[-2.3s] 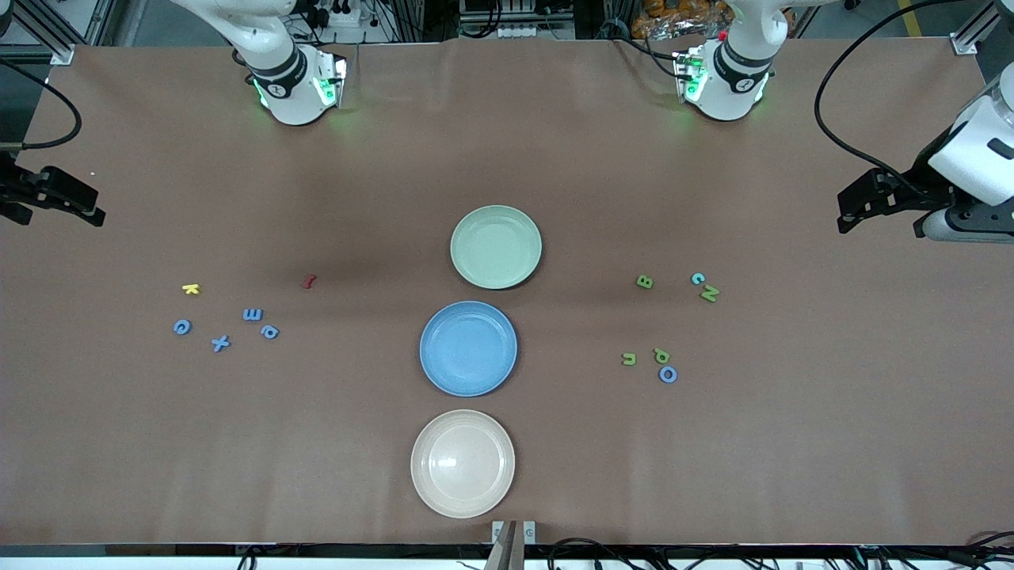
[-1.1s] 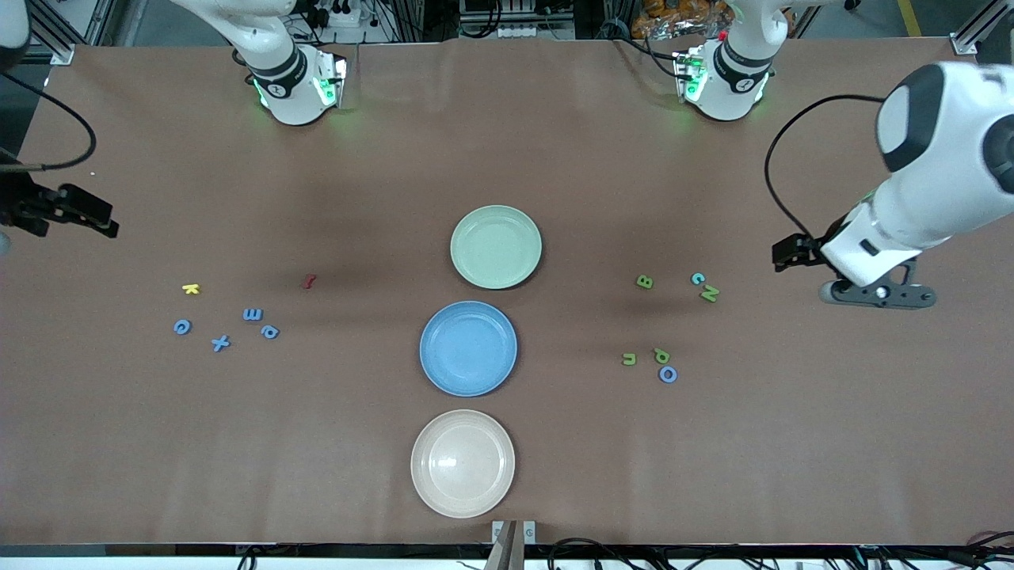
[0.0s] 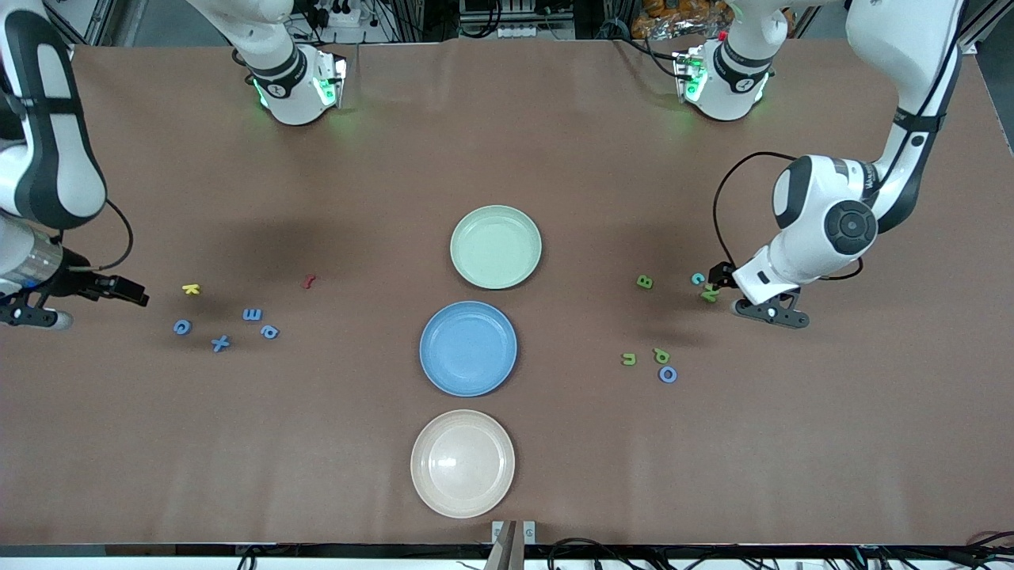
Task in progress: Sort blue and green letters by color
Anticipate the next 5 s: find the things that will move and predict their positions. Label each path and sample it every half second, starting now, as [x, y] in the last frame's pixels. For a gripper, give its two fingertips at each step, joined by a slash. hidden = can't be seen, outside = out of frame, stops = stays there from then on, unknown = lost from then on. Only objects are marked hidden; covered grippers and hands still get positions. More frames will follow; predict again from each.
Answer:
green letter N: [710, 293] [710, 293] [710, 293] [710, 293] [710, 293] hidden hidden hidden hidden hidden [507, 256]
robot's left gripper: [715, 287]/[755, 296] [701, 291]/[734, 301] [698, 291]/[728, 300] [698, 290]/[726, 299] [706, 294]/[721, 299] [705, 301]/[720, 306] [660, 305]/[676, 308] [582, 276]/[598, 276] [507, 254]/[523, 253] [491, 249]/[519, 245] [531, 297]/[572, 293]
robot's right gripper: [101, 297]/[145, 302] [126, 326]/[165, 332] [142, 333]/[180, 339] [162, 327]/[198, 332] [165, 327]/[192, 331] [167, 328]/[188, 332] [170, 330]/[184, 332] [167, 328]/[181, 331] [220, 351]/[236, 354] [335, 377]/[352, 378] [434, 372]/[451, 372]

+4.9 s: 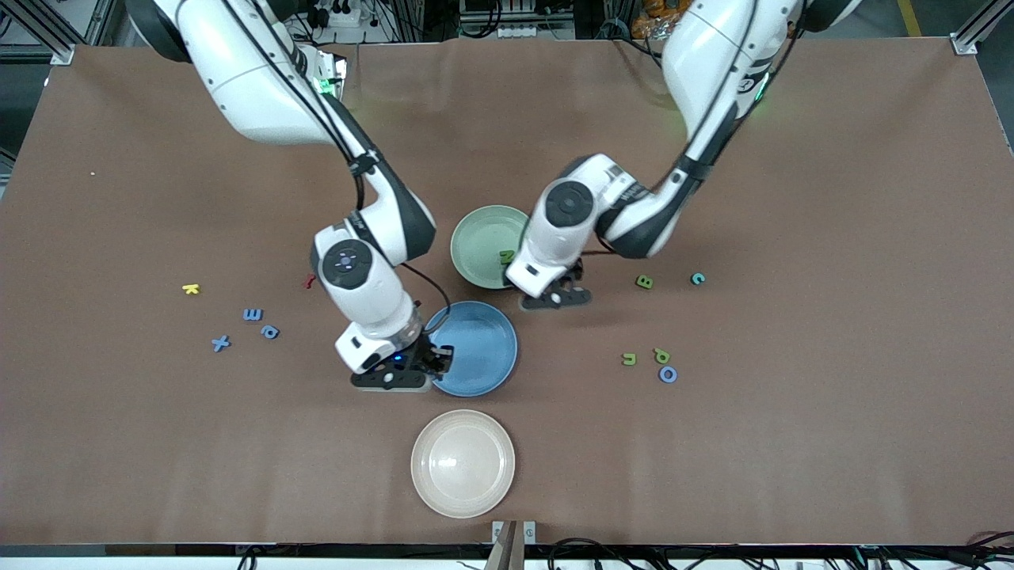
green letter u: [629, 359] [629, 359] hidden hidden hidden hidden hidden hidden hidden [474, 258] [474, 258]
robot's left gripper: [518, 287]/[559, 283] [574, 326]/[616, 323] [594, 351]/[632, 349] [602, 356]/[641, 357] [610, 357]/[644, 359] [619, 361]/[631, 361] [586, 343]/[599, 343] [520, 295]/[532, 294] [483, 256]/[496, 253] [493, 279]/[533, 269] [562, 289]/[605, 287]
robot's right gripper: [423, 376]/[440, 376] [460, 354]/[482, 355] [412, 349]/[455, 357] [292, 354]/[335, 365] [183, 355]/[226, 366] [174, 351]/[218, 347] [179, 347]/[223, 335] [190, 347]/[232, 336] [202, 350]/[231, 342] [209, 349]/[225, 346] [206, 352]/[222, 349]

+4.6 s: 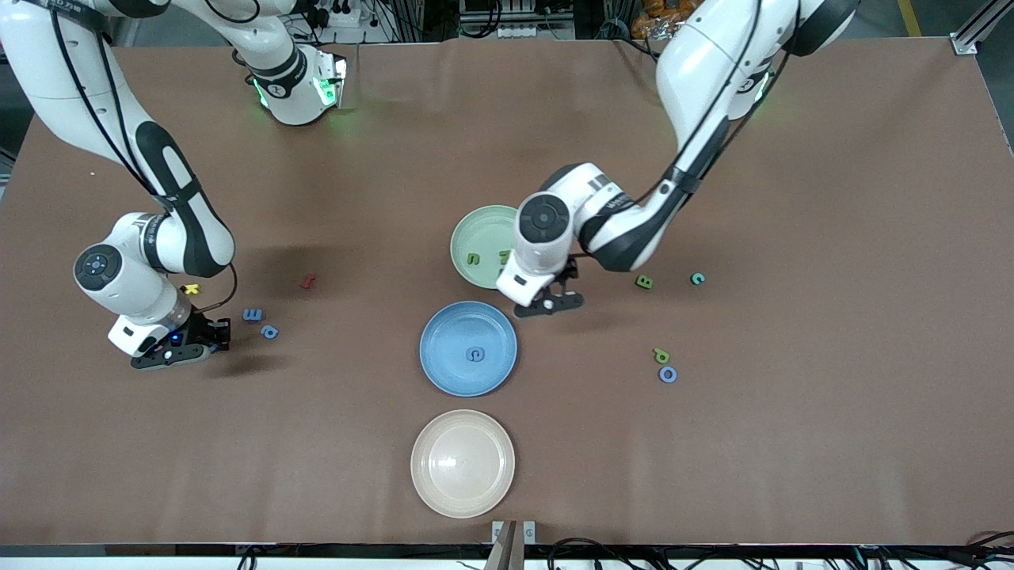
robot's left gripper: [515, 287]/[556, 279] [580, 285]/[624, 286] [620, 279]/[662, 286] [624, 275]/[662, 284] [629, 281]/[662, 290] [635, 282]/[654, 288] [630, 286]/[645, 290] [588, 286]/[604, 290] [545, 265]/[560, 268] [503, 244]/[519, 246] [486, 243]/[516, 244]
robot's right gripper: [209, 349]/[225, 346] [203, 351]/[219, 349] [253, 347]/[269, 348] [335, 356]/[352, 358] [420, 363]/[436, 363] [446, 354]/[476, 356] [378, 362]/[419, 373] [286, 372]/[325, 387] [221, 356]/[262, 372] [196, 334]/[236, 351] [185, 320]/[224, 335]

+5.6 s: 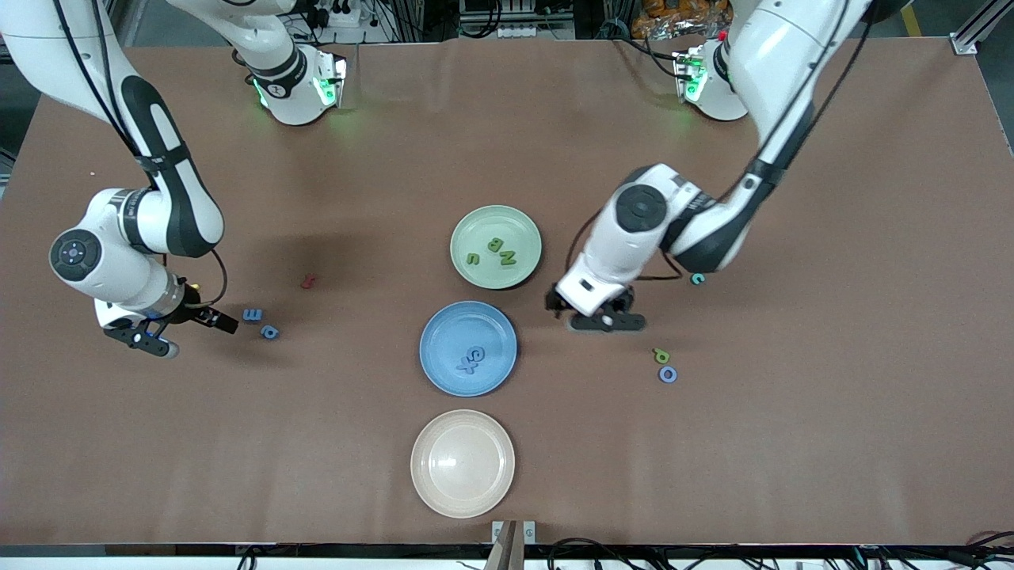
blue letter E: [252, 315] [252, 315] [252, 315] [252, 315] [252, 315] [249, 316] [246, 319] hidden [391, 331] [433, 332] [454, 327]
green letter P: [661, 356] hidden hidden hidden hidden hidden hidden hidden [471, 242] stops
robot's left gripper: [555, 312]/[599, 313] [627, 350]/[666, 350] [652, 358]/[689, 360] [648, 356]/[679, 357] [657, 359]/[672, 359] [648, 358]/[661, 359] [575, 331]/[588, 330] [497, 269]/[509, 267] [478, 262]/[513, 255] [577, 307]/[628, 304] [683, 322]/[739, 314]
robot's right gripper: [195, 314]/[232, 329] [209, 310]/[245, 323] [219, 311]/[258, 313] [230, 314]/[269, 313] [241, 316]/[260, 316] [240, 318]/[257, 318] [236, 319]/[253, 322] [274, 328]/[292, 332] [352, 332]/[369, 337] [424, 340]/[442, 345] [434, 337]/[465, 346]

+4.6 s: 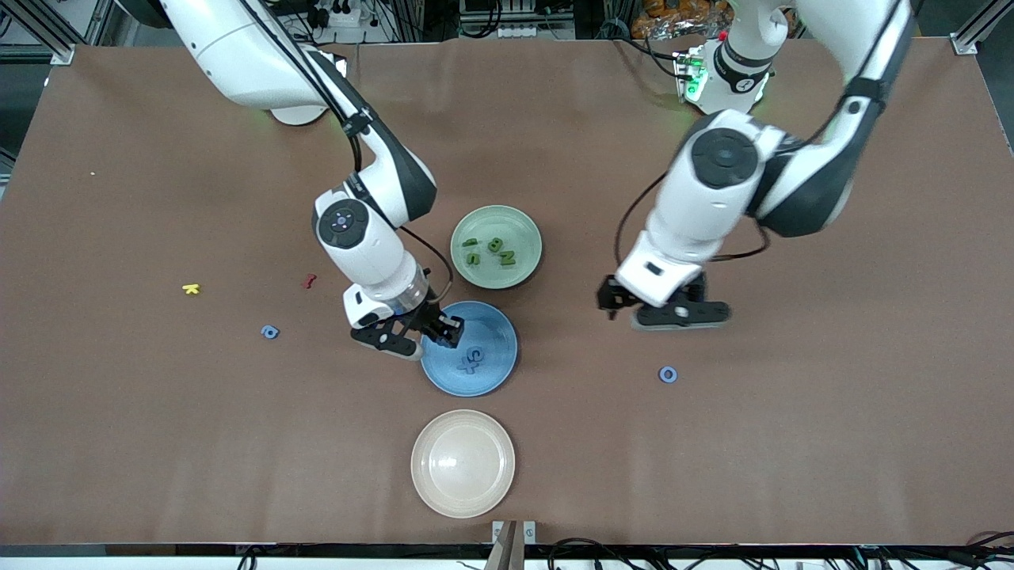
robot's left gripper: [614, 316]/[667, 312] [699, 319]/[754, 311] [763, 289]/[825, 285] [822, 255]/[891, 255] [850, 249]/[920, 250] [855, 232]/[926, 234] [858, 216]/[926, 208] stops
robot's right gripper: [438, 338]/[456, 343] [424, 339]/[461, 351] [345, 342]/[384, 359] [247, 351]/[286, 367] [252, 338]/[286, 354] [251, 327]/[284, 344] [258, 325]/[285, 338] [264, 329]/[276, 336] [259, 333]/[273, 340] [331, 345]/[346, 352] [424, 333]/[439, 340]

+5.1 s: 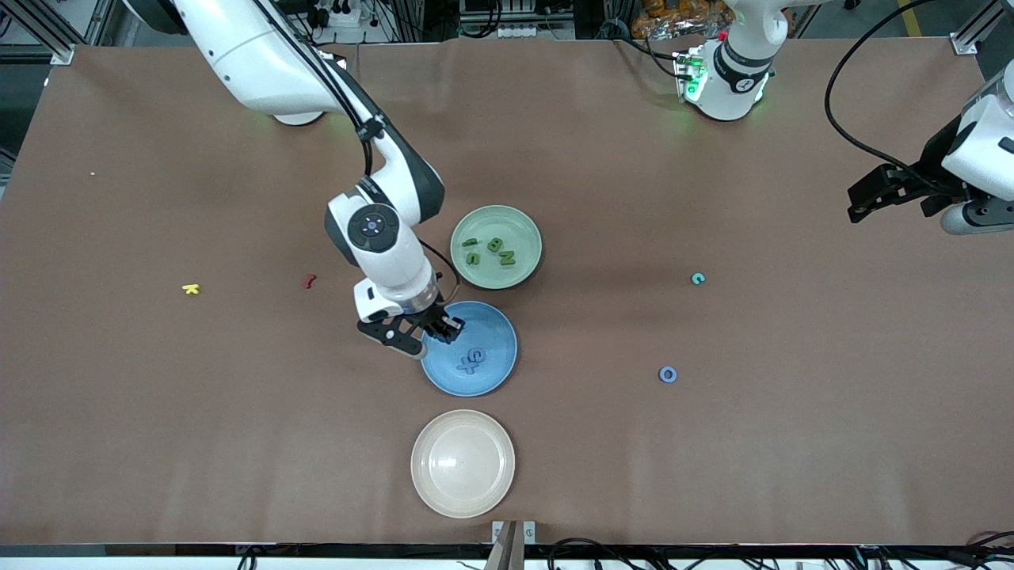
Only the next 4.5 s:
robot's left gripper: [854, 218]/[920, 211] [850, 219]/[917, 212] [847, 219]/[914, 213] [846, 220]/[912, 214] [843, 222]/[910, 216] [838, 222]/[904, 216] stops
robot's right gripper: [433, 333]/[449, 339] [448, 329]/[473, 339] [396, 340]/[434, 360] [270, 344]/[313, 363] [159, 316]/[210, 327] [78, 257]/[134, 268] [10, 219]/[71, 234] outside/[61, 219] [7, 202]/[70, 216] [6, 202]/[70, 215]

